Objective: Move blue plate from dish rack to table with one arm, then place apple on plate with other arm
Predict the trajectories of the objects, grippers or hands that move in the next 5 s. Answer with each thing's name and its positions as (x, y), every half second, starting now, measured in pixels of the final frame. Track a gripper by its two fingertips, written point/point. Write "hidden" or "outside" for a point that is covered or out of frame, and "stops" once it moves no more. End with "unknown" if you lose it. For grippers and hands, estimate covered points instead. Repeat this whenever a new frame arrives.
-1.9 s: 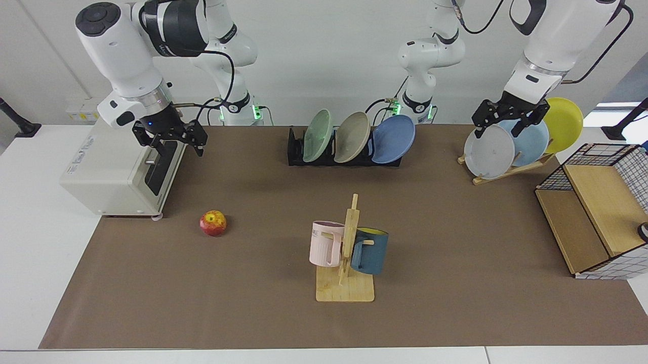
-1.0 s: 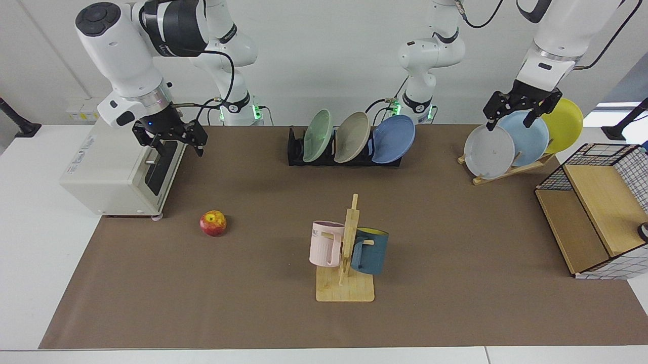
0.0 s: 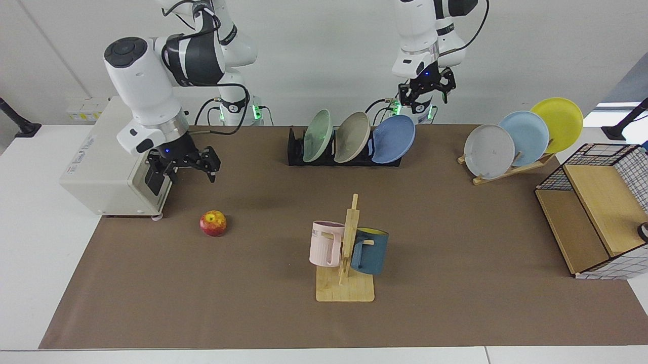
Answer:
red apple: (213, 222) (213, 222) (213, 222) (213, 222) (212, 222) (208, 220) (211, 201) (210, 192) stops
blue plate: (392, 140) (392, 140) (392, 140) (392, 140) (392, 140) (392, 140) (392, 140) (397, 141) (432, 141) (418, 171) (368, 190)
robot's left gripper: (415, 113)/(444, 103) (410, 123)/(436, 112) (404, 127)/(430, 116) (397, 131)/(422, 122) (401, 132)/(420, 125) (405, 134)/(421, 128) (412, 134)/(416, 133) (425, 123)/(427, 122) (465, 116)/(468, 115) (448, 166)/(450, 166) (388, 187)/(390, 187)
robot's right gripper: (178, 182)/(212, 181) (186, 208)/(217, 207) (193, 216)/(222, 216) (198, 226)/(226, 227) (202, 227)/(224, 227) (201, 224)/(224, 224) (202, 209)/(229, 207) (199, 197)/(227, 195) stops

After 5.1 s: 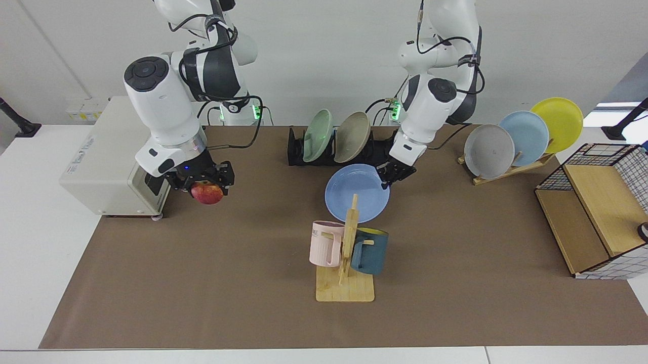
red apple: (208, 190) (208, 190) (212, 193) (231, 190) (255, 186) (307, 171) (336, 174) (342, 179) stops
blue plate: (357, 193) (348, 192) (341, 192) stops
robot's left gripper: (382, 189)/(384, 189) (371, 187)/(373, 187) (366, 189)/(367, 189) (356, 187)/(373, 187) (404, 180)/(432, 176) (466, 147)/(498, 145) (477, 132)/(511, 132) stops
robot's right gripper: (197, 196)/(225, 194) (197, 196)/(225, 193) (207, 200)/(232, 198) (226, 195)/(250, 195) (245, 190)/(269, 191) (295, 175)/(318, 177) (329, 176)/(350, 178) (329, 181)/(354, 184) (321, 177)/(350, 180) (249, 188)/(281, 185) (189, 180)/(223, 177)

